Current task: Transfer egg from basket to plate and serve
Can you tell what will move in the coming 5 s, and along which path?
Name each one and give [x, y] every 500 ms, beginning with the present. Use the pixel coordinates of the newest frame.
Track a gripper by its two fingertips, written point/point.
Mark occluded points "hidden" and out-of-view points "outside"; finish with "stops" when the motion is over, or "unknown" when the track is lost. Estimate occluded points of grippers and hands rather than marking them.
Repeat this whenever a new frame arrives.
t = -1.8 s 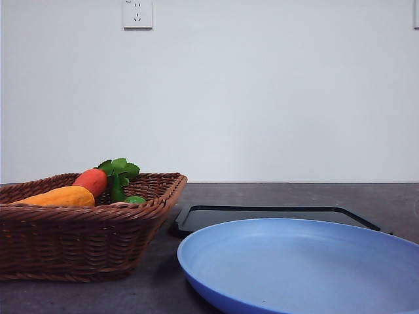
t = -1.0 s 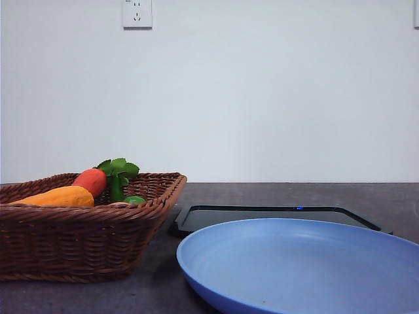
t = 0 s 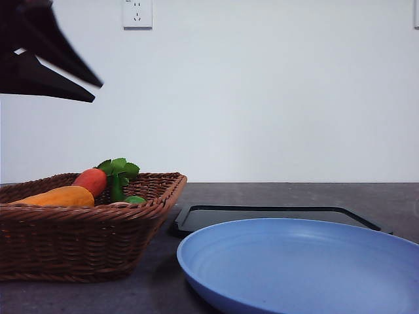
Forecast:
blue plate: [310, 270] [309, 270] [308, 259] [316, 227] [350, 175] [352, 168] [352, 167] [352, 168] [325, 163] [306, 170] [307, 196]
brown egg: [120, 219] [120, 219] [120, 219] [120, 219] [120, 219] [120, 219] hidden [132, 173] [220, 85] [256, 121] [235, 166]
robot's left gripper: [96, 99]/[108, 78] [101, 96]/[116, 69] [99, 100]/[117, 66] [81, 156]/[114, 123] [94, 220]/[133, 197] [111, 252]/[147, 234] [118, 250]/[138, 240] [130, 211]/[148, 202] [236, 84]/[251, 65] [272, 134]/[293, 123] [266, 172]/[313, 154]
robot's right gripper: outside [412, 262]/outside [393, 284]/[393, 284] [413, 218]/[413, 218] outside outside outside outside outside [397, 178]/[397, 178] [400, 184]/[400, 184]

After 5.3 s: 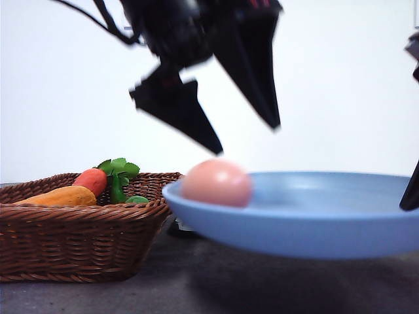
blue plate: [310, 214] [306, 190] [287, 202] [275, 209] stops
brown egg: [217, 189] [249, 183] [242, 196] [236, 205] stops
robot's left gripper: [249, 160]/[295, 140] outside outside outside outside [38, 26]/[38, 26] outside outside outside outside outside
robot's right gripper: [416, 221]/[416, 221] [380, 203]/[380, 203] [333, 220]/[333, 220] [326, 215]/[341, 226] [358, 132]/[358, 132] [392, 51]/[392, 51] outside outside stops

